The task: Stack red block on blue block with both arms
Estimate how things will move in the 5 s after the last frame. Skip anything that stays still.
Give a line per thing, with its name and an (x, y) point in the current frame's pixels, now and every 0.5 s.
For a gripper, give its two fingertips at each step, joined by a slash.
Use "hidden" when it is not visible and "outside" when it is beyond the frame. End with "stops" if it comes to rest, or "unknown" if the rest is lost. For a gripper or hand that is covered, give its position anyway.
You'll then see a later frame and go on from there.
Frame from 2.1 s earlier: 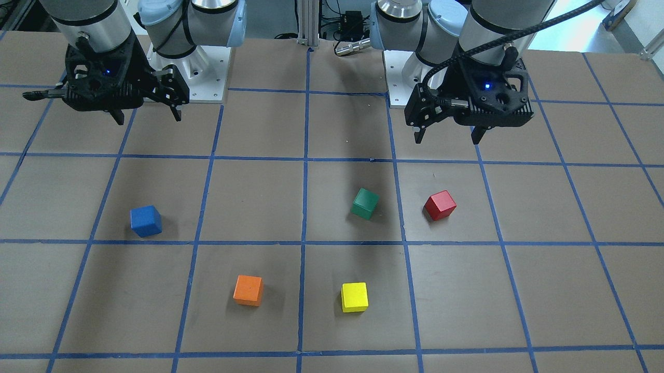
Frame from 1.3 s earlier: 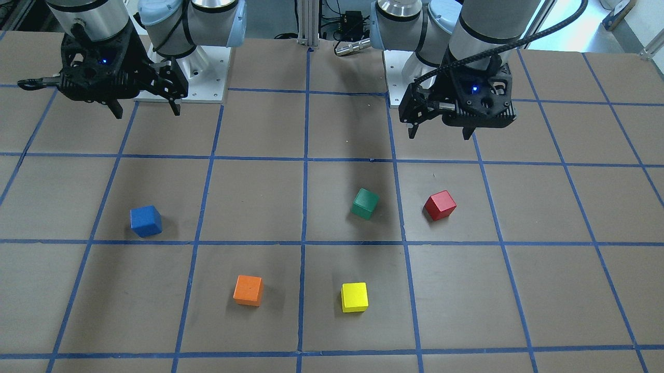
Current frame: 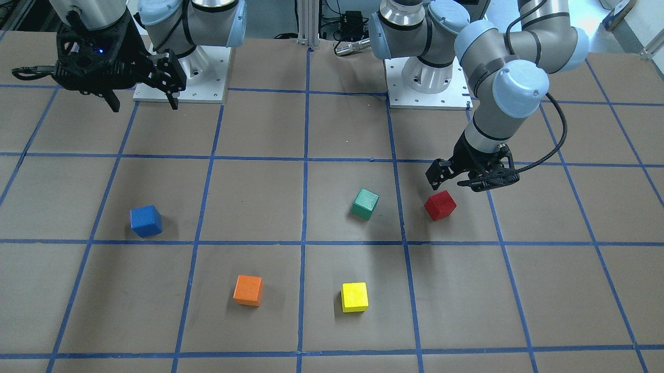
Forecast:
red block: (440, 205) (441, 207) (442, 208) (436, 209) (397, 209) (360, 210) (318, 224) (305, 229) stops
robot's left gripper: (469, 178)/(435, 186) (458, 188)/(427, 197) (454, 197)/(425, 204) (452, 205)/(433, 209) (419, 203)/(398, 204) (365, 206)/(341, 204) (324, 221)/(301, 218) (315, 230)/(293, 227) (322, 229)/(284, 223) (360, 210)/(317, 204) (435, 162)/(387, 158)
robot's right gripper: (175, 108)/(121, 110) (174, 108)/(121, 110) (174, 108)/(121, 110) (174, 108)/(121, 110) (174, 109)/(121, 111) (174, 109)/(121, 111) (174, 109)/(121, 112) (174, 109)/(121, 112) (177, 110)/(124, 113) (183, 121)/(132, 123) (206, 167)/(158, 167)

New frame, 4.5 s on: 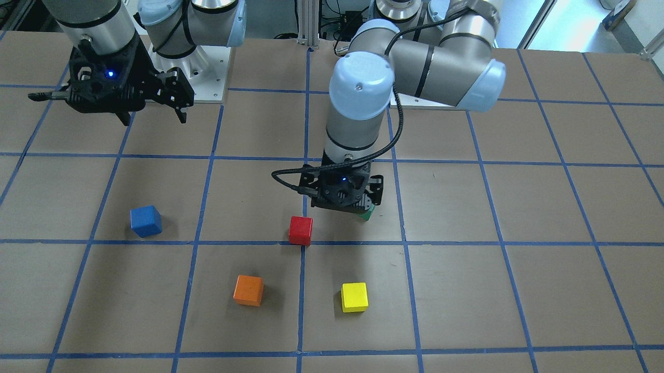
red block: (301, 230) (301, 230) (301, 230) (301, 230) (301, 230) (301, 230) (300, 230) (287, 226) (274, 223) (227, 209) (176, 198)
robot's left gripper: (360, 210)/(317, 204) (435, 162)/(387, 158) (469, 144)/(418, 142) (482, 143)/(429, 142) (480, 143)/(427, 142) (478, 143)/(425, 142) (479, 140)/(426, 139) (477, 140)/(425, 139) stops
robot's right gripper: (183, 121)/(132, 123) (206, 167)/(158, 167) (266, 200)/(221, 200) (299, 206)/(257, 207) (314, 218)/(275, 219) (320, 220)/(282, 222) (320, 221)/(283, 223) (315, 223)/(289, 225) (302, 221)/(278, 221) (243, 200)/(217, 199) (175, 184)/(148, 186)

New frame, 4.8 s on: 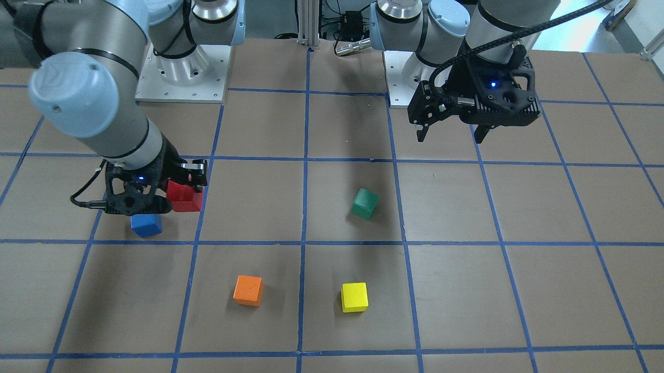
red block: (185, 196) (166, 200) (147, 205) (128, 209) (128, 210) (129, 211) (131, 212) stops
robot's right gripper: (200, 188)/(174, 189) (153, 186)/(127, 191) (139, 202)/(113, 209) (139, 201)/(114, 207) (144, 198)/(119, 205) (146, 198)/(122, 204) (143, 204)/(119, 210) (147, 203)/(123, 209) (150, 201)/(118, 210) (149, 200)/(107, 211) (138, 171)/(91, 180)

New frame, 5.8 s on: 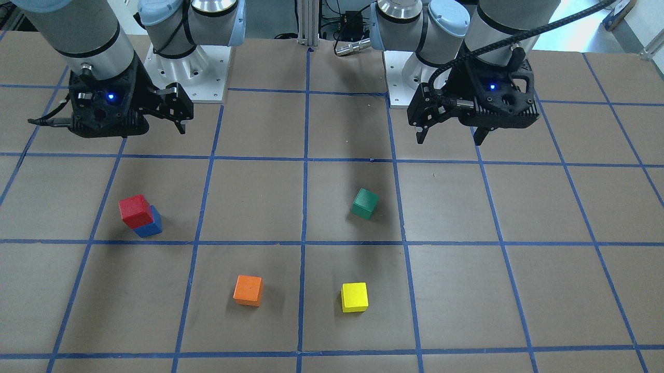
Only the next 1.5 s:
robot's right gripper: (181, 131)/(129, 134) (194, 126)/(142, 129) stops

